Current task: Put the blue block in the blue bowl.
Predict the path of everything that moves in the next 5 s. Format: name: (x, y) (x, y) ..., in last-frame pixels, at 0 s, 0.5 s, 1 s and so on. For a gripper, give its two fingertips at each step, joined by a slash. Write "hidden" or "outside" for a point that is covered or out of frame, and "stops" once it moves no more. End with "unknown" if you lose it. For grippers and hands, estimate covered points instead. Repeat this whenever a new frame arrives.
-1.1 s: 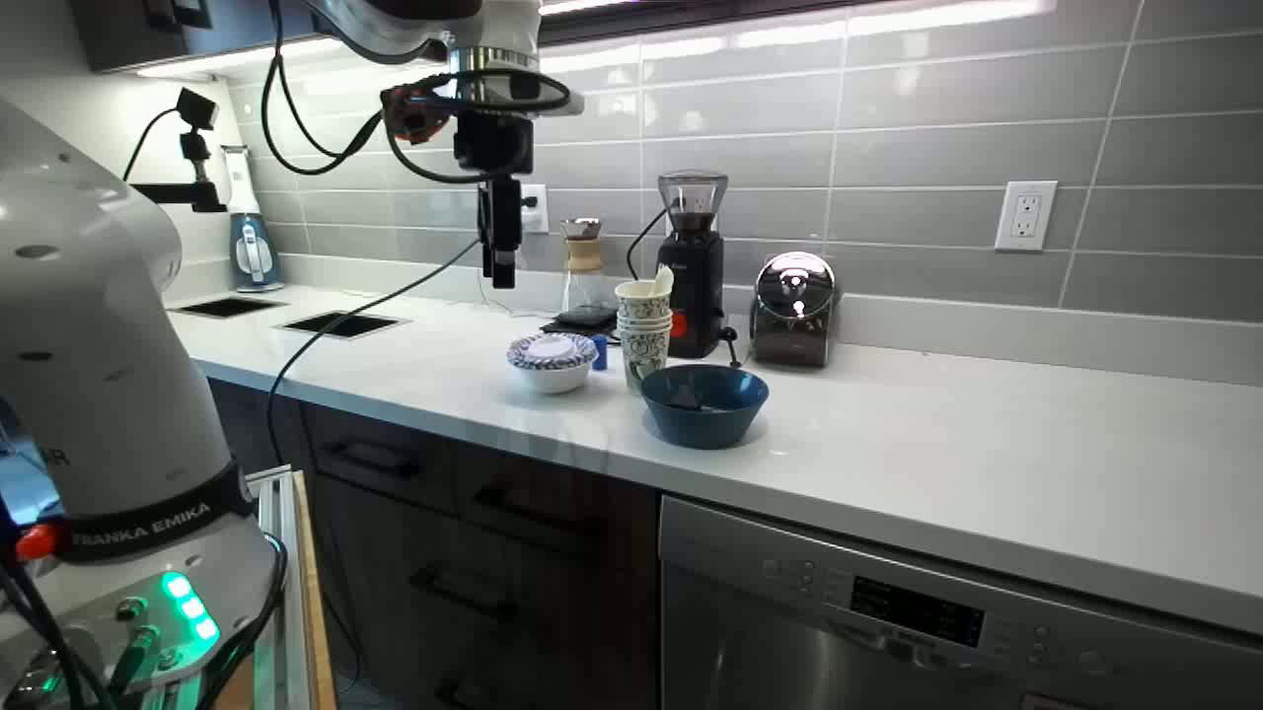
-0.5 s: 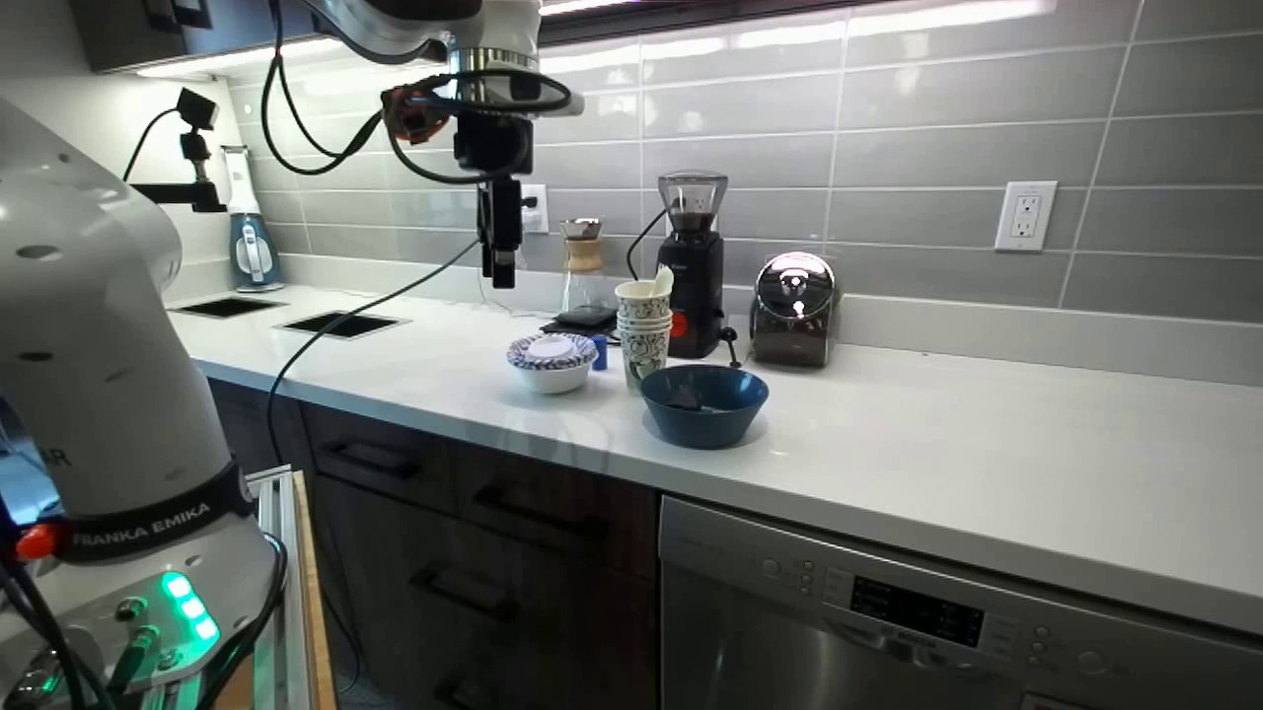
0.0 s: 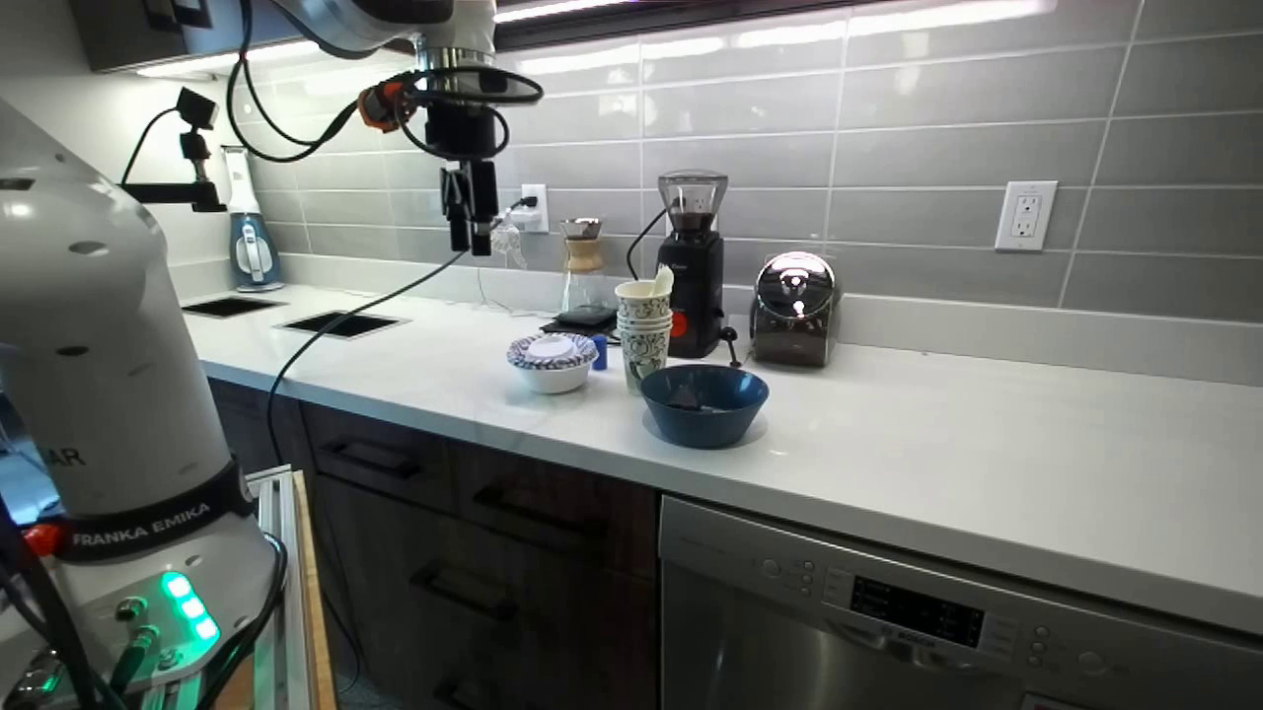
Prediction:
blue cylindrical block: (600, 353) (600, 353) (600, 353) (600, 353) (600, 353) (600, 353) (600, 353) (599, 351) (587, 324) (575, 297) (564, 275)
gripper: (483, 256)/(465, 252) (491, 237)/(468, 237) (511, 252)/(493, 250) (553, 273)/(534, 273) (593, 295)/(572, 294) (612, 324)/(591, 319) (614, 348)/(597, 342) (607, 351)/(600, 348) (604, 314)/(596, 312) (587, 273)/(579, 273) (580, 279)/(573, 279)

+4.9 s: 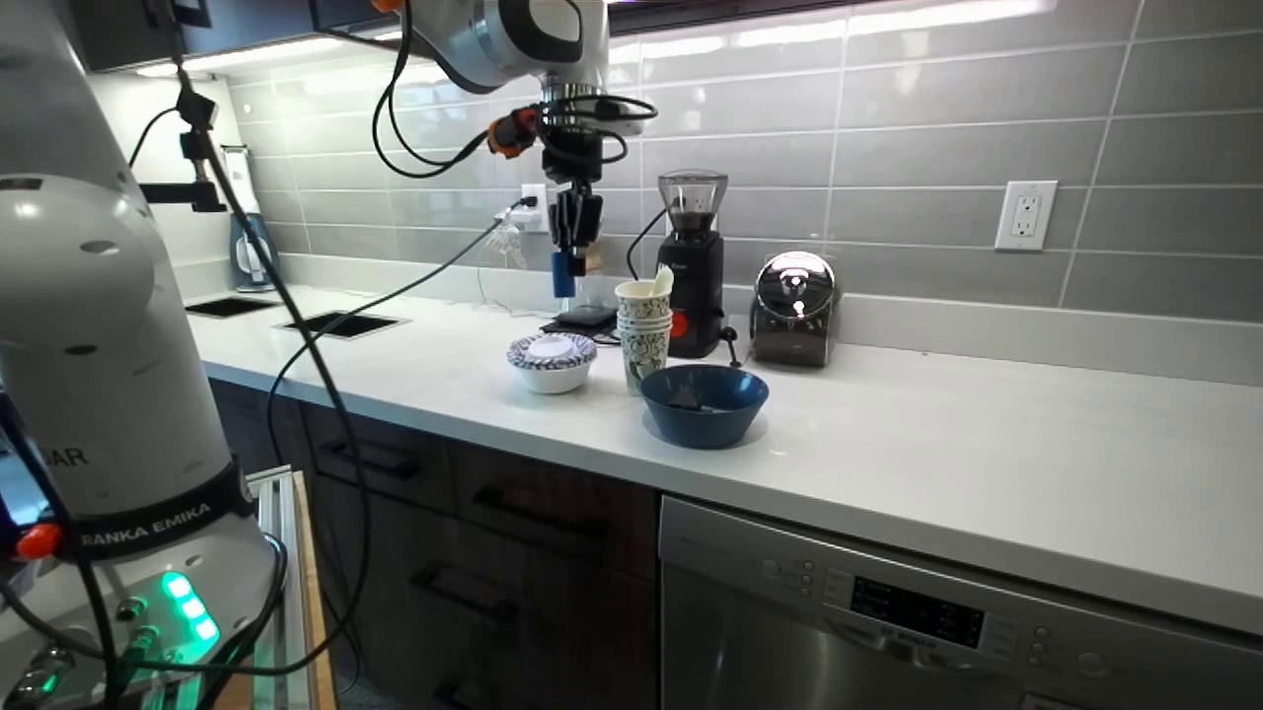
blue cylindrical block: (564, 274) (564, 280) (609, 295) (657, 310) (686, 342) (702, 370) (712, 402) stops
gripper: (579, 277)/(572, 277) (579, 282)/(573, 282) (611, 284)/(604, 283) (670, 310)/(663, 306) (700, 345)/(693, 339) (711, 369)/(706, 363) (718, 363)/(707, 345) (730, 320)/(702, 299) (645, 284)/(601, 258) (587, 209)/(529, 186) (585, 212)/(529, 189)

